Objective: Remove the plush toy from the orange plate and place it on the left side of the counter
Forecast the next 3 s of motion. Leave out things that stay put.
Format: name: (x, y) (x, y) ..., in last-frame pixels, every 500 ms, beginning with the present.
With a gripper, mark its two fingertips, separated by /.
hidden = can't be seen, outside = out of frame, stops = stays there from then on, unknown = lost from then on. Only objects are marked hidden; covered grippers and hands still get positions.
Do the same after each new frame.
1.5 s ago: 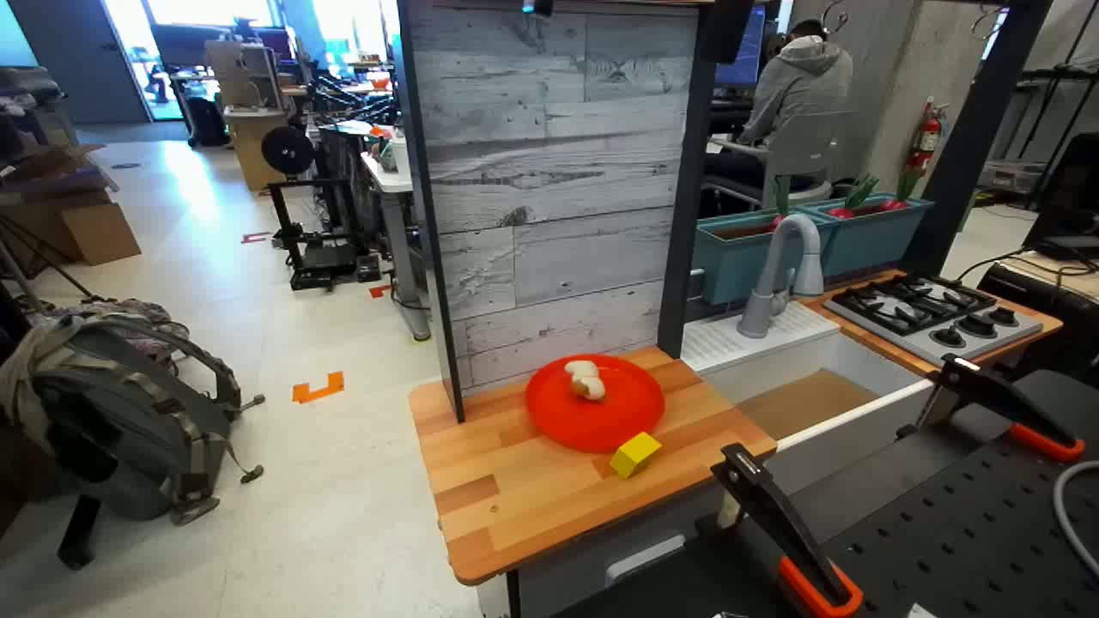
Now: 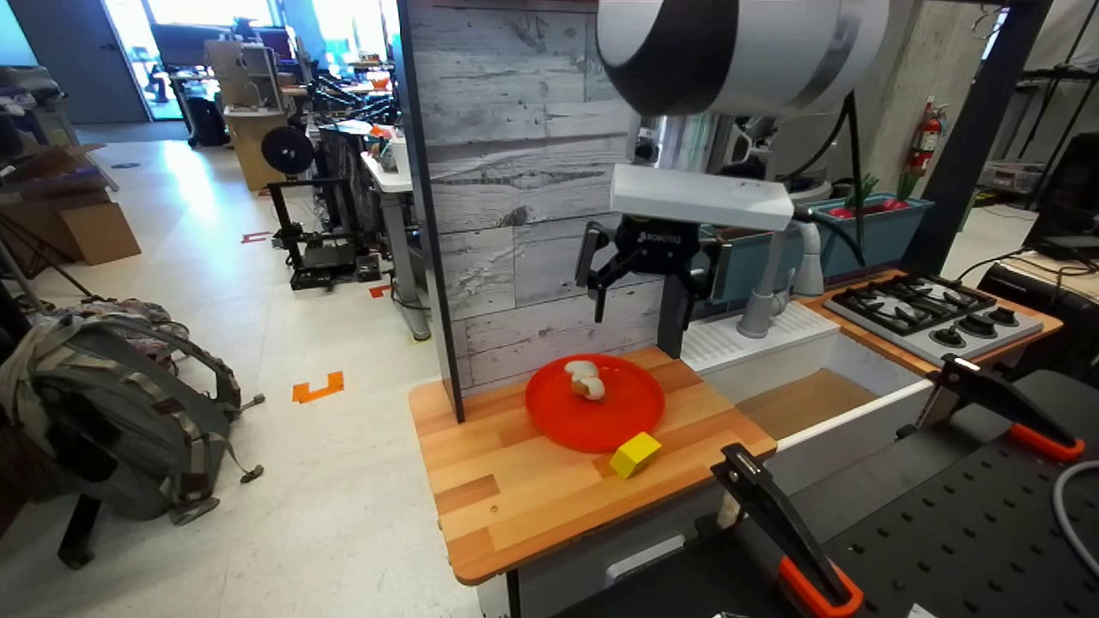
white and tan plush toy: (586, 381) (586, 381) (581, 380) (564, 373) (542, 389) (518, 427) (503, 450)
black robot gripper: (598, 321)/(685, 328) (572, 364)/(648, 370) (551, 385)/(607, 391) (546, 385)/(576, 389) (531, 404)/(551, 407) (506, 443)/(527, 447) (491, 467)/(513, 470)

